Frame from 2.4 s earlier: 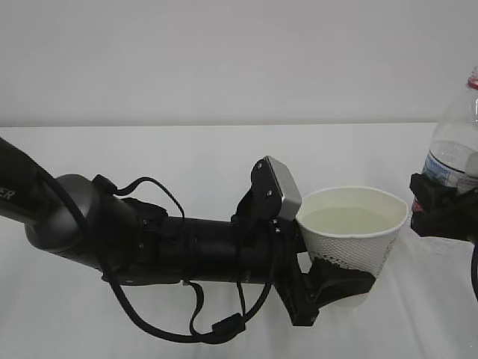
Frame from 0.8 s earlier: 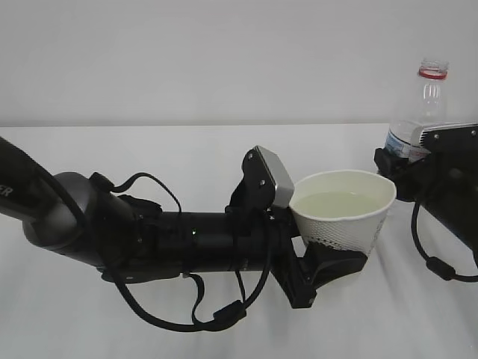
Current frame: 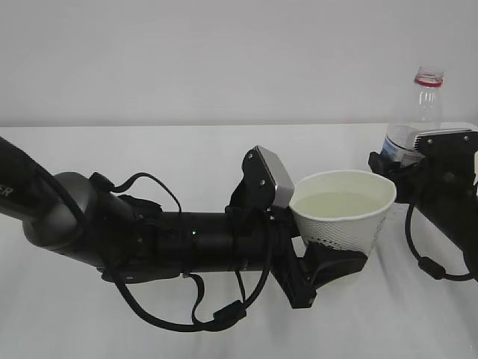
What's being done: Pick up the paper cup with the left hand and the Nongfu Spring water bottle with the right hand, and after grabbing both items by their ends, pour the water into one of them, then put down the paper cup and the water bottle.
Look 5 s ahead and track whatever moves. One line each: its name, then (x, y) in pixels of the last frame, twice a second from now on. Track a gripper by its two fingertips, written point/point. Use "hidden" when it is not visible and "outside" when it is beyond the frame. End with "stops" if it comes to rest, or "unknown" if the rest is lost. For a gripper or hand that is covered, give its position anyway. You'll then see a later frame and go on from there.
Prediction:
white paper cup: (341, 224) (341, 224) (341, 224) (341, 222) (340, 220) (325, 207) (284, 191) (231, 173) (193, 162) (165, 151) (144, 142)
robot's left gripper: (337, 227)/(359, 258) (337, 227)/(359, 258) (337, 227)/(359, 258) (337, 227)/(359, 258) (335, 221)/(357, 252) (320, 214)/(343, 242) (279, 193)/(300, 214) (229, 182)/(249, 199) (193, 168)/(213, 181) (164, 159)/(184, 170) (144, 149)/(167, 158)
robot's right gripper: (376, 161)/(406, 158) (371, 162)/(411, 157) (370, 166)/(412, 160) (385, 181)/(430, 175) (408, 186)/(457, 179) (415, 193)/(463, 183) (413, 200)/(458, 190) (411, 201)/(455, 190) (410, 201)/(455, 190) (414, 200)/(458, 190) (417, 199)/(462, 189)

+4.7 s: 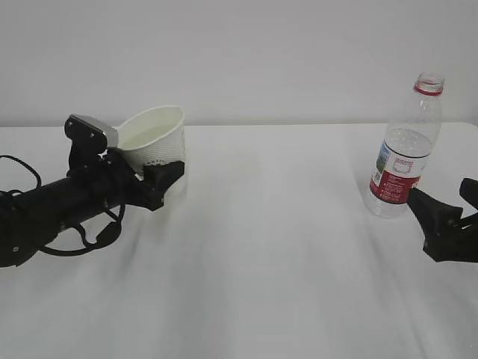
white paper cup: (155, 147) (137, 144) (127, 158) (121, 167) (118, 170) (116, 172) stops
robot's left gripper: (157, 155)/(178, 165) (130, 154)/(154, 163) (117, 158)/(142, 166) (114, 171)/(139, 178) (112, 177)/(137, 184) (111, 179)/(136, 185) (110, 179)/(137, 185) (108, 178)/(139, 185) (107, 178)/(140, 185) stops

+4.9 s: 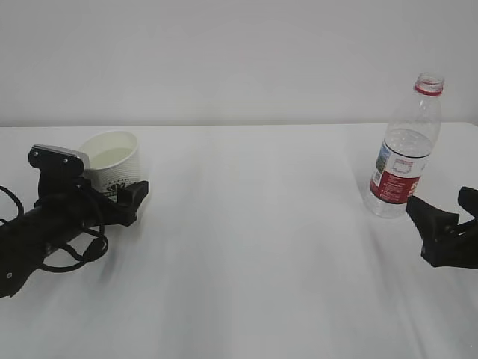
robot's left gripper: (105, 177)/(142, 186) (107, 177)/(145, 187) (103, 182)/(141, 191) (97, 191)/(135, 201) (91, 198)/(129, 208) (81, 199)/(119, 210) (72, 201)/(110, 213) (66, 181)/(104, 192) (59, 162)/(99, 174) (42, 141)/(84, 149) (49, 189)/(87, 187)
robot's right gripper: (415, 206)/(460, 198) (415, 206)/(460, 198) (416, 206)/(460, 198) (416, 206)/(460, 198) (412, 207)/(456, 198) (391, 217)/(431, 203) (401, 198)/(443, 185) (426, 167)/(472, 157) (428, 146)/(474, 136) (430, 136)/(476, 133) (430, 165)/(474, 168)

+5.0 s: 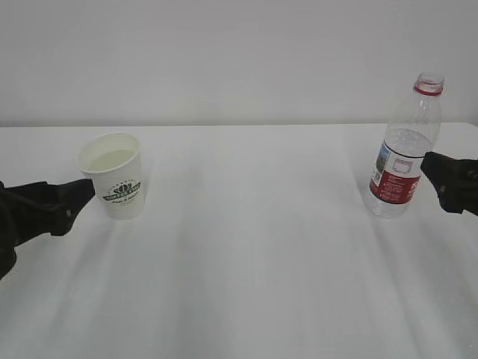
robot's left gripper: (49, 189)/(87, 187) (48, 190)/(86, 187) (12, 182)/(55, 181) outside/(5, 194) outside outside outside outside stops
robot's right gripper: (430, 165)/(474, 168) (456, 144)/outside outside outside outside outside stops

